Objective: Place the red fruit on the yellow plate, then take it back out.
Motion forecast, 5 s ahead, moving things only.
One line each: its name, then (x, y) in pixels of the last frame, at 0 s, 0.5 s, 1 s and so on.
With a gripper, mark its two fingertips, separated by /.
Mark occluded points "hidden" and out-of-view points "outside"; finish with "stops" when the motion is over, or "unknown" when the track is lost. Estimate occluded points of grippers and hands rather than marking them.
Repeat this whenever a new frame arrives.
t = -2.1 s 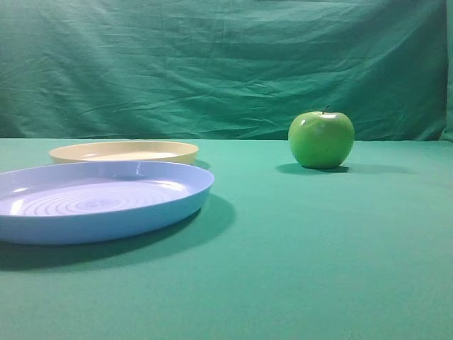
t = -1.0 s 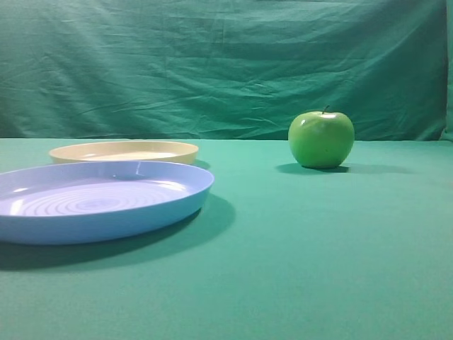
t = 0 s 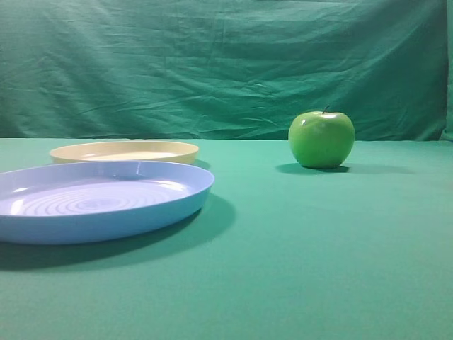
red fruit: hidden hidden hidden hidden (450, 133) (348, 15) (201, 59) (165, 106) (137, 142) stops
black robot gripper: outside outside outside outside (443, 146)/(452, 138) (327, 24)/(354, 11) (183, 67)/(214, 51) (139, 108)/(186, 96) (114, 119)/(166, 114) (140, 50)/(173, 56) outside

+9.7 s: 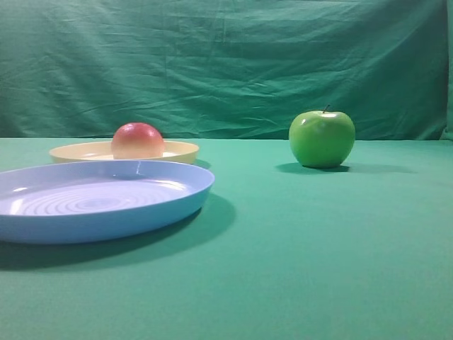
red fruit: (137, 142) (137, 142) (137, 142) (137, 142) (139, 141) (143, 129) (174, 41) hidden hidden (450, 104) (451, 172)
black robot gripper: outside (284, 14)/(292, 17) (170, 63)/(179, 65) (115, 106)/(158, 104) (111, 144)/(164, 138) (127, 143)/(163, 131) outside outside outside outside (442, 174)/(452, 163)

